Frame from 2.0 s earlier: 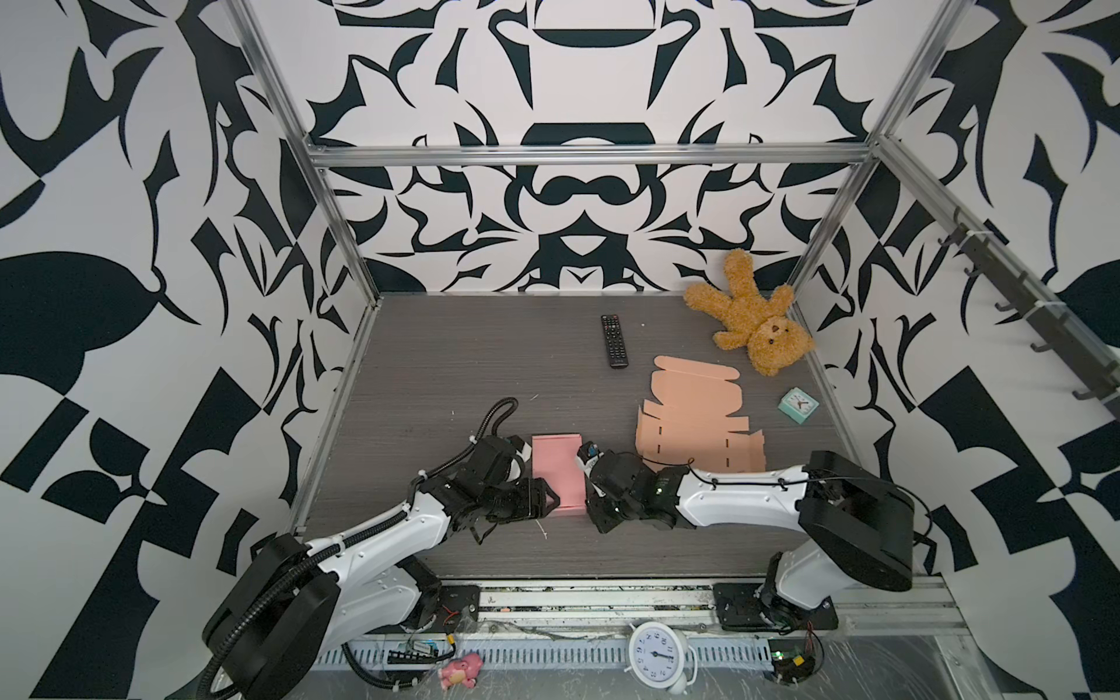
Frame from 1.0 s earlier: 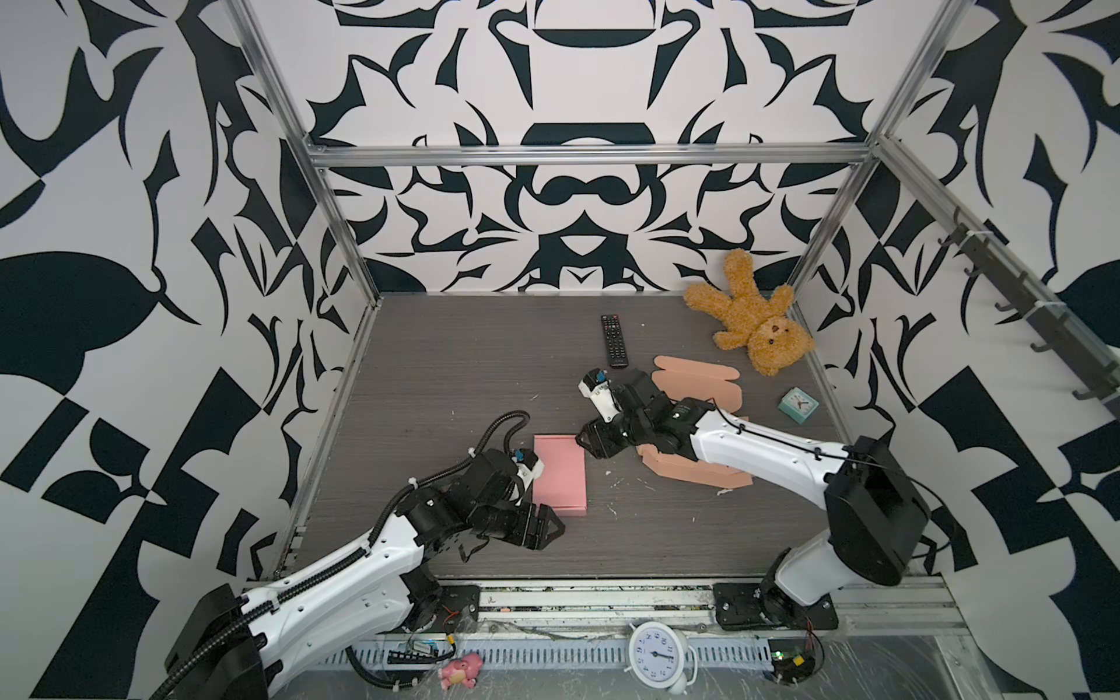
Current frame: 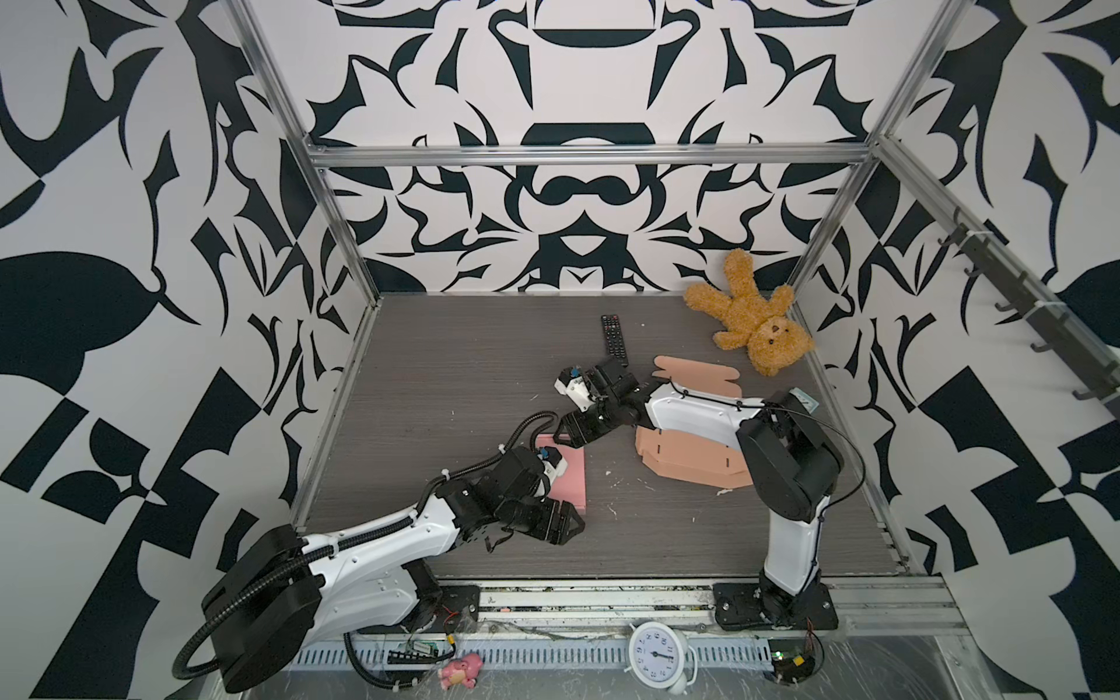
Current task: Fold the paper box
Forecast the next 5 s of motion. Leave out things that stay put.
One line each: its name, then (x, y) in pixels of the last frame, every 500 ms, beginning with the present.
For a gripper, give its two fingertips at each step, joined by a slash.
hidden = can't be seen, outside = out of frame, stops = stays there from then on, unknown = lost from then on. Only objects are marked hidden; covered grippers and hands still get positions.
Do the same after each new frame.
pink folded paper box: (558, 474) (560, 466) (556, 460) (553, 453) (550, 446) (541, 427) (535, 404) (532, 381) (529, 369) (525, 360) (525, 360)
robot's left gripper: (554, 517)/(583, 526) (545, 505)/(574, 510) (529, 489)/(557, 488) (520, 476)/(547, 471) (517, 464)/(543, 457) (511, 449)/(536, 441) (507, 428)/(530, 418) (505, 400)/(526, 389) (499, 377)/(518, 366) (497, 365)/(516, 354) (496, 366)/(517, 353)
robot's right gripper: (554, 440)/(572, 432) (567, 442)/(581, 434) (573, 448)/(588, 441) (573, 450)/(587, 444) (570, 446)/(585, 441) (557, 422)/(572, 418) (548, 398)/(564, 394) (545, 374)/(560, 372) (541, 366)/(556, 364) stops

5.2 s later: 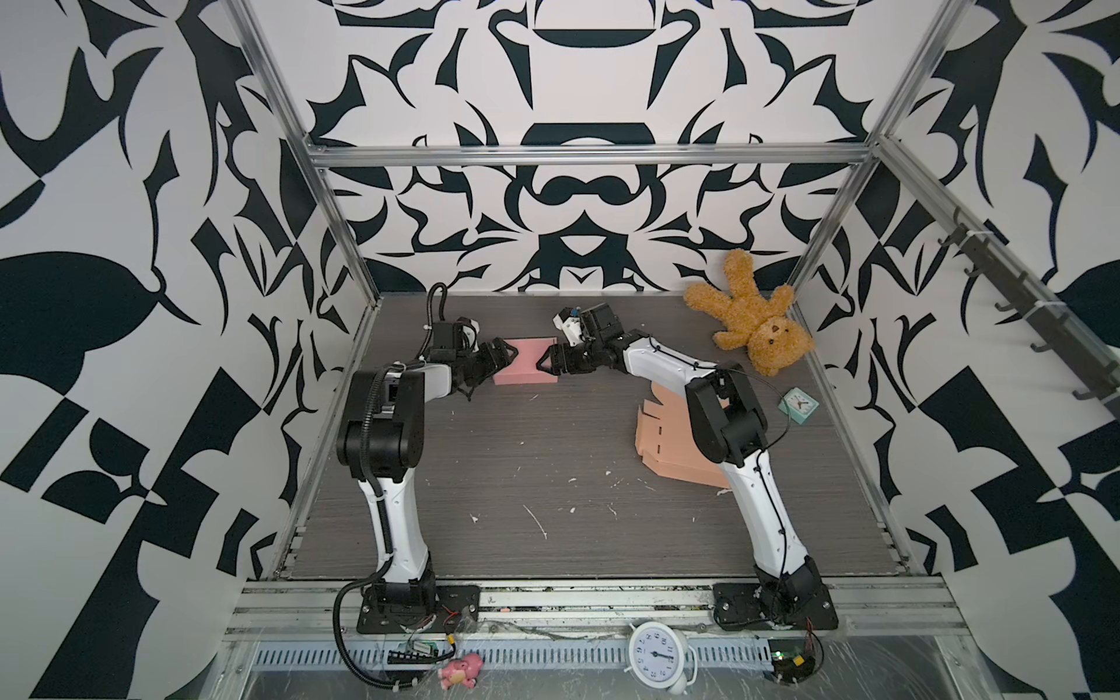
peach cardboard box blank: (698, 427) (698, 427) (698, 427) (698, 427) (698, 427) (698, 427) (698, 427) (689, 423) (672, 417) (656, 411) (618, 431)
robot's left gripper: (494, 366)/(517, 351) (487, 368)/(511, 349) (485, 366)/(510, 347) (525, 394)/(555, 382) (559, 439)/(594, 437) (576, 459)/(611, 470) (579, 454)/(614, 468) (576, 453)/(613, 466) (573, 451)/(610, 463) (544, 441)/(582, 444) (501, 425)/(535, 418)
robot's right gripper: (535, 366)/(556, 365) (537, 364)/(565, 362) (555, 367)/(587, 360) (600, 412)/(638, 398) (618, 431)/(651, 417) (621, 438)/(647, 427) (624, 441)/(640, 434) (632, 441)/(639, 437) (645, 439)/(647, 438) (645, 447)/(646, 446) (617, 475)/(618, 474)

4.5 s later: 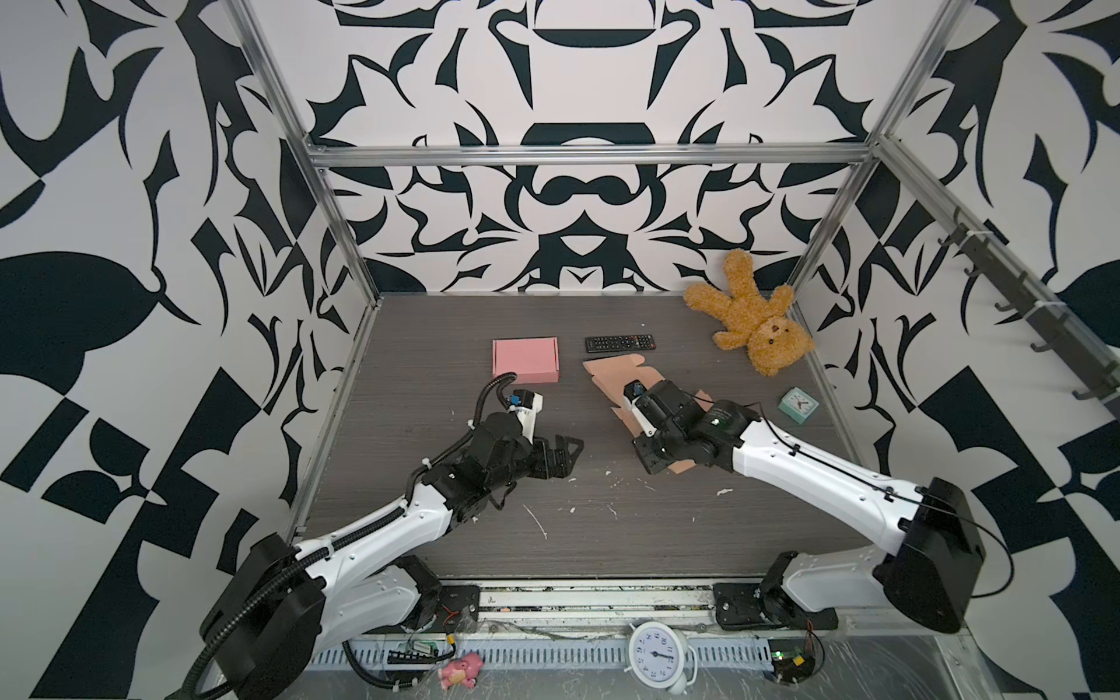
peach cardboard box blank: (656, 411) (618, 431) (580, 452) (557, 464) stops
robot's left gripper: (544, 441)/(582, 444) (501, 425)/(535, 418) (500, 426)/(534, 418) (497, 428)/(531, 420) (505, 433)/(523, 428) (516, 412)/(526, 409) (529, 386)/(532, 385) (532, 376)/(536, 374) (531, 376)/(539, 373) (526, 411)/(537, 408) (542, 460)/(553, 459)
robot's right gripper: (645, 447)/(646, 446) (617, 475)/(618, 474) (599, 503)/(599, 503) (591, 512)/(592, 506) (589, 492)/(594, 475) (623, 453)/(639, 445) (633, 472)/(650, 467) (630, 470)/(647, 466) (627, 472)/(650, 467) (620, 470)/(642, 469) (616, 466)/(636, 467)

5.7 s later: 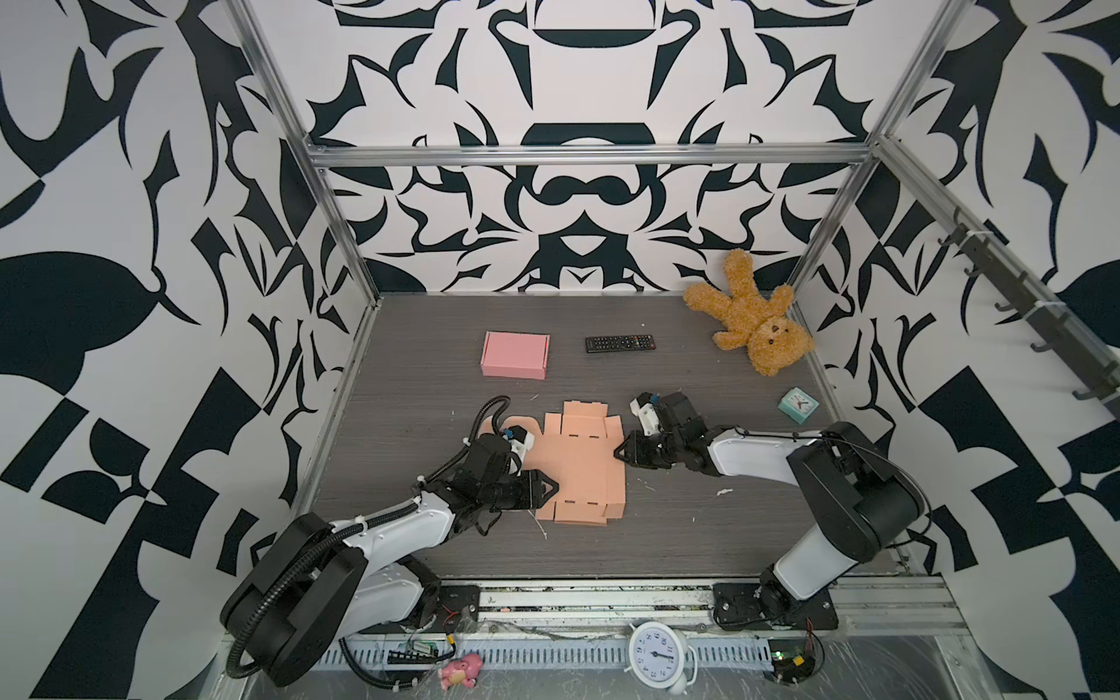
peach cardboard box blank: (557, 464) (555, 462) (555, 462) (555, 464) (560, 469) (572, 492) stops
robot's left gripper: (545, 489)/(558, 488) (551, 500)/(563, 500) (556, 498)/(568, 497) (563, 499)/(575, 498) (558, 498)/(574, 498) (562, 460)/(568, 460) (565, 428)/(567, 428) (578, 409)/(580, 409) (578, 417)/(581, 417) (588, 428)/(591, 429) (569, 432)/(572, 432)

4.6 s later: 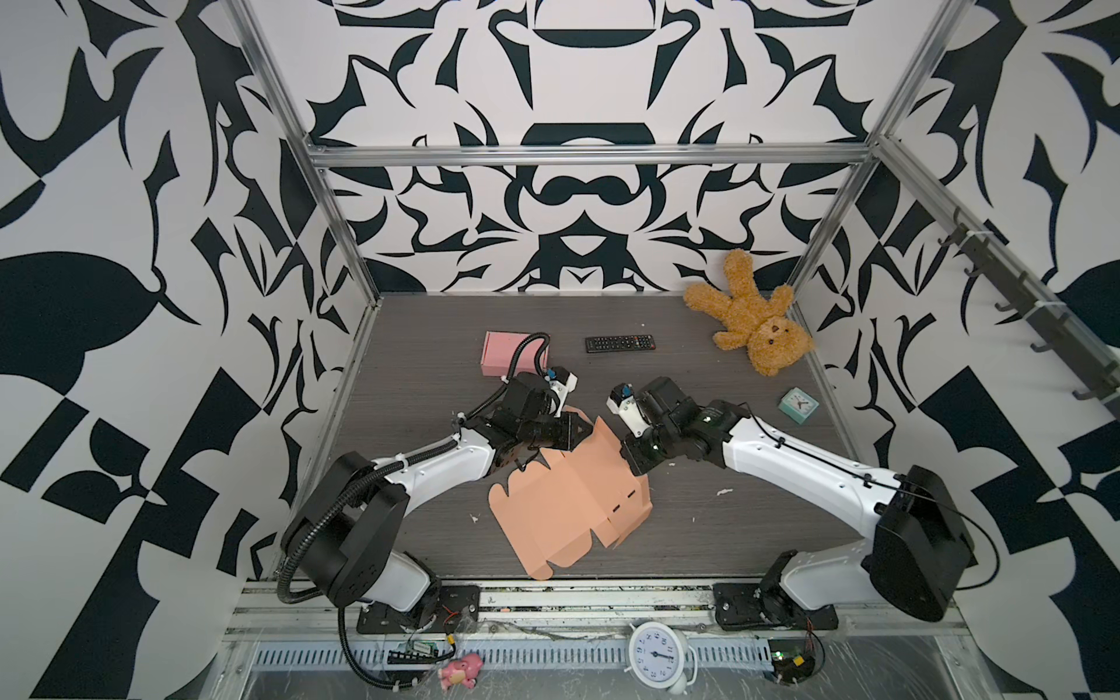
peach cardboard box blank: (571, 495) (574, 492) (576, 490) (576, 490) (577, 490) (583, 494) (594, 474) stops
robot's left gripper: (589, 429)/(593, 430) (558, 434)/(562, 434) (537, 436)/(542, 436) (544, 443)/(548, 443) (552, 459)/(557, 458) (555, 459)/(560, 459) (523, 426)/(529, 425) (523, 411)/(528, 410) (535, 415)/(541, 413) (537, 426)/(544, 424) (525, 424)/(532, 421)
robot's right gripper: (622, 454)/(623, 454) (625, 454)/(626, 453) (627, 452)/(627, 452) (626, 452)/(627, 452) (627, 452)/(627, 451) (629, 449)/(630, 449) (632, 427)/(632, 426) (615, 427)/(615, 427) (609, 425)/(609, 424) (604, 421)/(605, 421) (598, 423)/(598, 422)

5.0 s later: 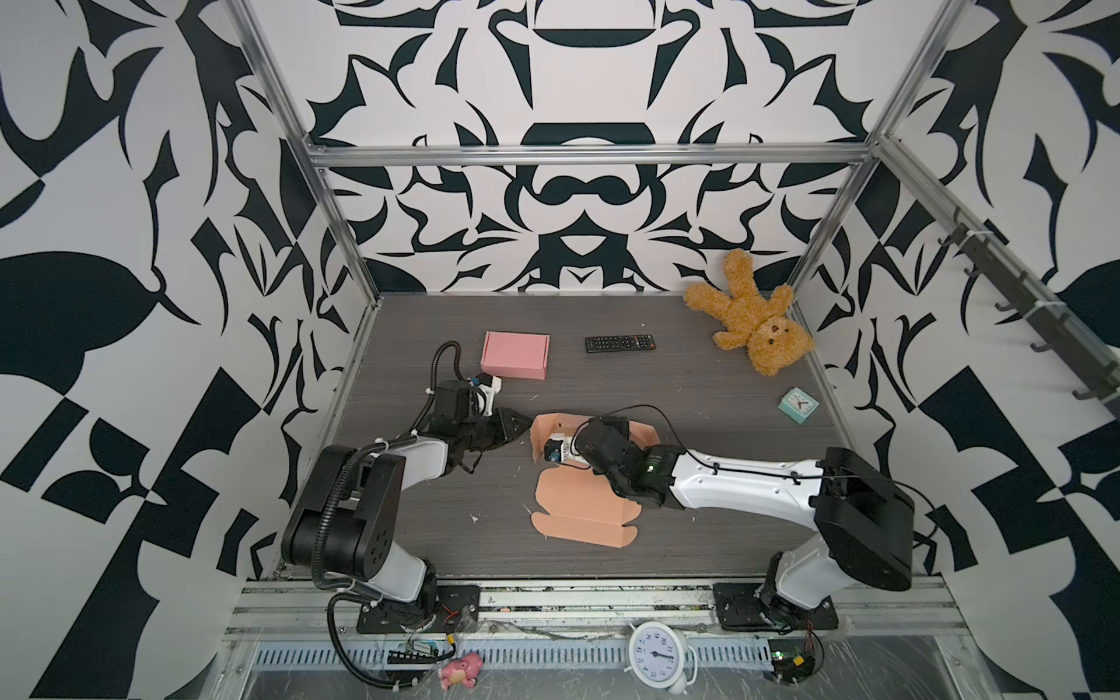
peach cardboard box blank: (590, 478) (590, 476) (591, 476) (591, 476) (591, 476) (591, 477) (590, 479) (587, 482) (575, 491) stops
robot's left gripper: (525, 424)/(532, 421) (525, 426)/(531, 423) (535, 438)/(541, 435) (541, 444)/(548, 442) (543, 451)/(554, 449) (550, 443)/(563, 444) (553, 438)/(565, 441) (550, 440)/(561, 444) stops
robot's right gripper: (598, 423)/(598, 422) (595, 421)/(595, 421) (595, 421)/(595, 420) (594, 421)/(594, 421) (595, 423)/(595, 422) (594, 424)/(594, 423) (593, 428)/(593, 427) (590, 435)/(590, 434) (582, 456)/(581, 445) (580, 461)/(591, 437) (573, 426)/(588, 412)

